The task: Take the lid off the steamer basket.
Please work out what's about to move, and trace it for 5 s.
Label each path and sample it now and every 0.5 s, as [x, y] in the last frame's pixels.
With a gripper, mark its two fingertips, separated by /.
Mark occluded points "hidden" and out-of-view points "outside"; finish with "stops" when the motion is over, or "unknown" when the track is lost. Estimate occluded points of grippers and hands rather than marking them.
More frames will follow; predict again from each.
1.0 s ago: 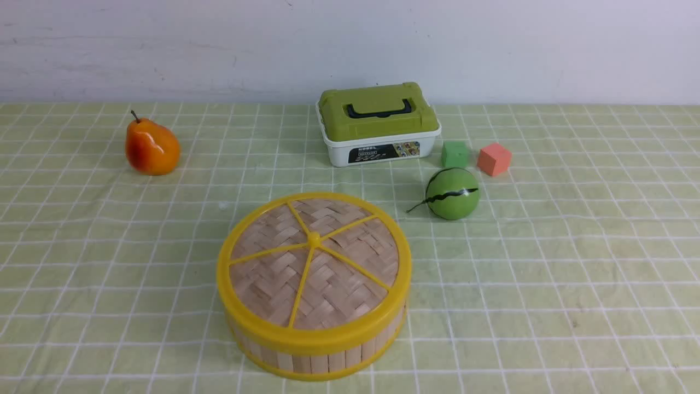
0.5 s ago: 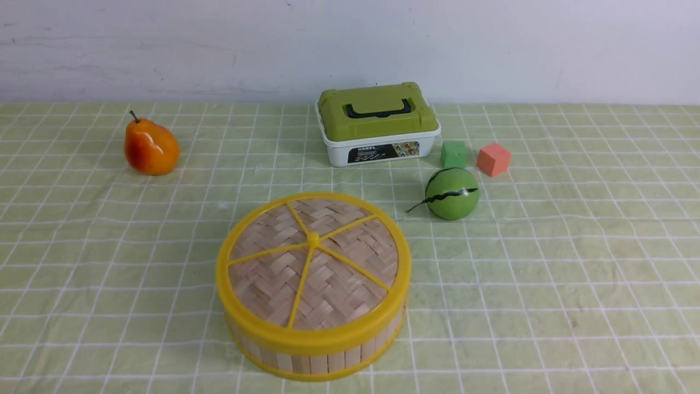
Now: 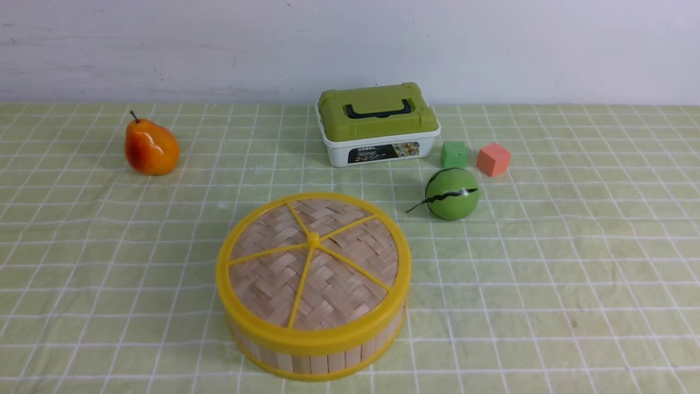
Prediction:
woven steamer lid with yellow rim: [314, 268] [314, 268] [314, 268] [314, 268] [314, 268] [314, 268] [314, 268] [314, 268] [356, 193] [519, 234] [518, 313]
robot's right gripper: outside outside outside outside outside [496, 191]/[498, 190] [308, 221]/[330, 204] [289, 245]/[310, 231] [311, 194]/[318, 189] [531, 150]/[540, 147] [507, 274]/[521, 270]

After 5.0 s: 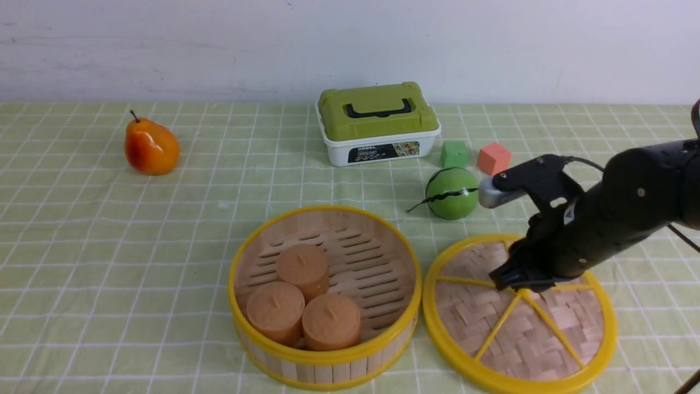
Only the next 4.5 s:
robot's right gripper: [507, 274]/[521, 270] [561, 167]/[590, 160] outside outside outside outside outside stops

